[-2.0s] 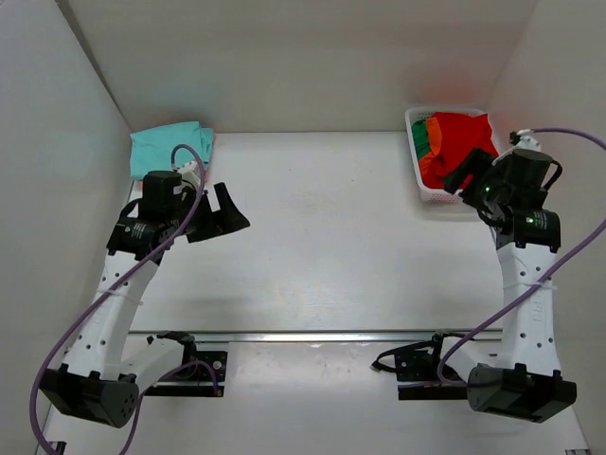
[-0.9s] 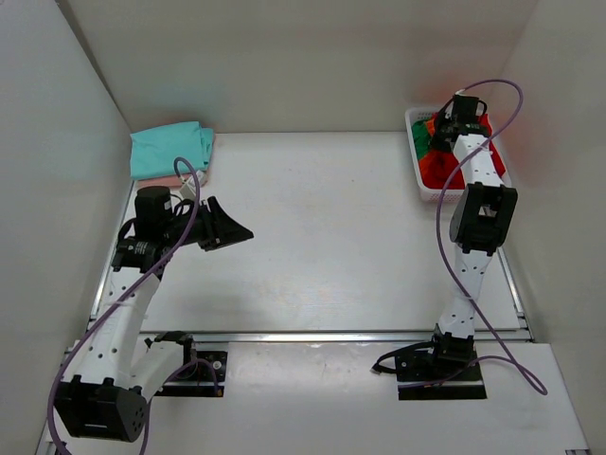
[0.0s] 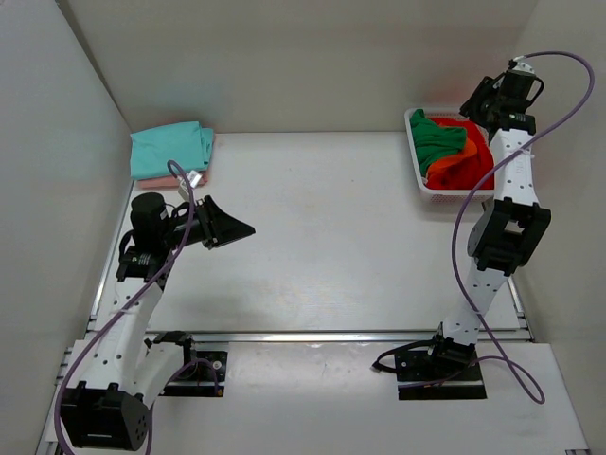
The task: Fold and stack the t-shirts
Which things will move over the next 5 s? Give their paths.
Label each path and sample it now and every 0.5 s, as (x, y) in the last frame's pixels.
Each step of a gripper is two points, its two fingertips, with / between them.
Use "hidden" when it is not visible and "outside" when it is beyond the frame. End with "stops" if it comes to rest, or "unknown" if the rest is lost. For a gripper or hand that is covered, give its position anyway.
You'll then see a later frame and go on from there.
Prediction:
green t-shirt: (437, 141) (437, 141) (437, 141) (437, 141) (448, 119) (475, 60) (404, 138) (329, 250) (318, 265) (318, 265) (315, 261)
orange t-shirt: (451, 159) (449, 162) (449, 163) (448, 165) (445, 161) (437, 152) stops
robot's left gripper: (251, 231)/(254, 229) (249, 231)/(252, 229) (248, 232)/(251, 230) (248, 236)/(252, 233) (248, 234)/(252, 231) (248, 233)/(250, 231) (176, 127)/(187, 123) (249, 253)/(261, 250) (233, 293)/(253, 286) (234, 292)/(253, 285) (260, 272)/(260, 272)
robot's right gripper: (463, 107)/(475, 114) (448, 151)/(463, 159) (440, 137)/(461, 149) (437, 139)/(452, 149) (449, 126)/(452, 128) (509, 2)/(515, 4) (367, 106)/(373, 106) (355, 194)/(367, 194) (322, 305)/(336, 294) (316, 317)/(329, 306) (329, 308)/(331, 306)

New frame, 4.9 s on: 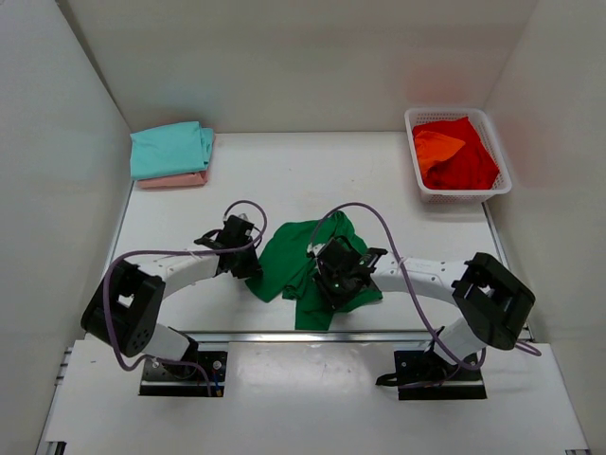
green t-shirt: (318, 265) (294, 236) (266, 186) (261, 171) (261, 206) (270, 213) (277, 219) stops
robot's left gripper: (257, 273)/(259, 272) (250, 237)/(250, 237) (170, 96)/(170, 96) (100, 55)/(100, 55) (179, 114)/(186, 110) (204, 208)/(214, 203) (201, 287)/(217, 279) (203, 284)/(219, 274) (209, 268)/(210, 267) (215, 265)/(215, 265) (219, 264)/(219, 264)
robot's right gripper: (327, 309)/(331, 306) (337, 237)/(340, 236) (394, 156)/(396, 155) (441, 116)/(444, 115) (400, 185)/(410, 188) (374, 199)/(385, 202) (336, 213)/(347, 214) (331, 209)/(343, 210) (332, 211)/(343, 212) (317, 224)/(328, 224) (328, 224)/(337, 223)

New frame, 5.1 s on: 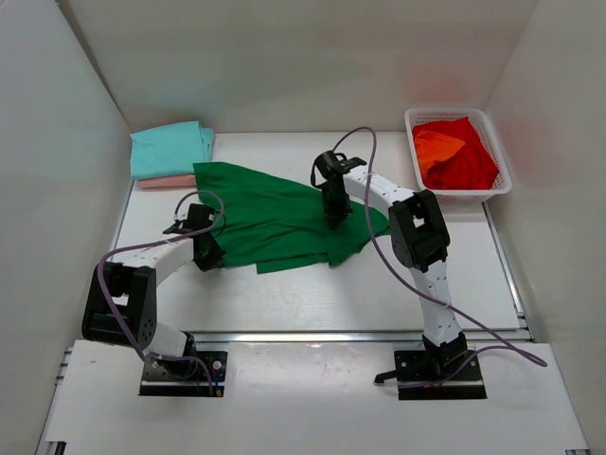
green t-shirt: (279, 219) (291, 218) (312, 194) (314, 164) (331, 209) (326, 266) (303, 269) (295, 215) (287, 202) stops
robot's left gripper: (219, 264)/(219, 264) (221, 252)/(221, 252) (198, 136)/(198, 136) (166, 89)/(166, 89) (145, 169)/(145, 169) (187, 184)/(187, 184) (207, 208)/(207, 208) (191, 166)/(194, 162) (197, 185)/(207, 174) (208, 262)/(222, 253) (208, 288)/(222, 278)
robot's right gripper: (332, 224)/(336, 224) (336, 208)/(338, 208) (405, 124)/(408, 125) (478, 84)/(482, 85) (534, 113)/(540, 112) (437, 140)/(440, 141) (373, 165)/(375, 165) (362, 135)/(376, 142) (355, 133)/(375, 134) (385, 220)/(401, 222) (390, 222)/(406, 225)

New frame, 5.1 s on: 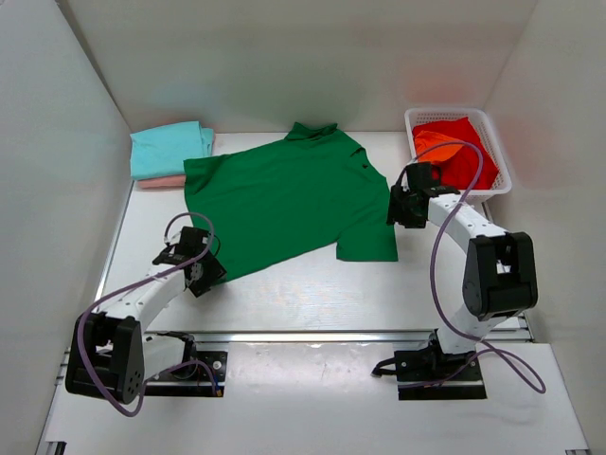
green t-shirt: (286, 200) (286, 200) (289, 206) (300, 224) (300, 227) (297, 218) (298, 207) stops
robot's left gripper: (208, 287)/(222, 276) (214, 277)/(214, 277) (209, 279)/(209, 279) (208, 280)/(208, 280) (202, 278)/(202, 278) (201, 260)/(201, 260) (197, 231)/(197, 231) (201, 228)/(201, 228) (198, 231)/(198, 231) (190, 236)/(199, 222) (209, 243)/(220, 232)
robot's right gripper: (390, 223)/(406, 225) (385, 233)/(401, 235) (388, 247)/(391, 247) (393, 276)/(396, 276) (391, 282)/(394, 283) (393, 246)/(395, 246) (385, 207)/(388, 207) (381, 197)/(384, 197) (377, 191)/(379, 192) (373, 191)/(385, 193) (360, 226)/(363, 226)

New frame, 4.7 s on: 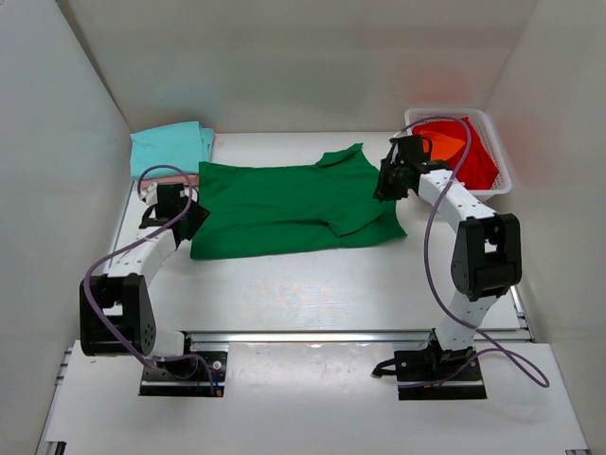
green t-shirt: (296, 206) (297, 211) (300, 224) stops
robot's left gripper: (198, 226)/(206, 214) (210, 250)/(221, 240) (213, 264)/(222, 256) (207, 212)/(207, 212) (194, 190)/(202, 183) (198, 197)/(202, 193) (202, 194)/(202, 194) stops
robot's right gripper: (374, 197)/(378, 198) (364, 246)/(367, 247) (365, 281)/(368, 281) (366, 204)/(369, 205) (363, 173)/(366, 174) (360, 166)/(365, 168) (360, 173)/(368, 176) (362, 166)/(371, 169) (364, 166)/(370, 168) (363, 171)/(365, 172) (367, 164)/(369, 165)

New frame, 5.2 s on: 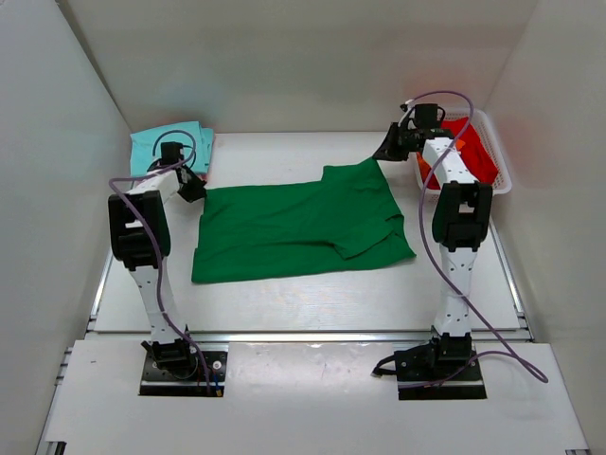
green t-shirt: (304, 226) (304, 227) (302, 232) (302, 239) (302, 242) stops
robot's left gripper: (204, 195)/(204, 195) (202, 194)/(202, 194) (200, 203)/(200, 203) (195, 212)/(195, 212) (195, 222)/(195, 222) (195, 227)/(195, 227) (190, 242)/(198, 234) (209, 196)/(209, 196) (239, 222)/(239, 222) (234, 238)/(234, 238) (231, 258)/(231, 258)
robot's right gripper: (373, 157)/(375, 158) (368, 172)/(370, 172) (377, 184)/(379, 185) (383, 202)/(385, 203) (386, 214)/(388, 214) (388, 221)/(390, 221) (390, 236)/(394, 237) (396, 226)/(401, 228) (381, 237)/(384, 239) (372, 240)/(375, 241) (369, 236)/(372, 237)

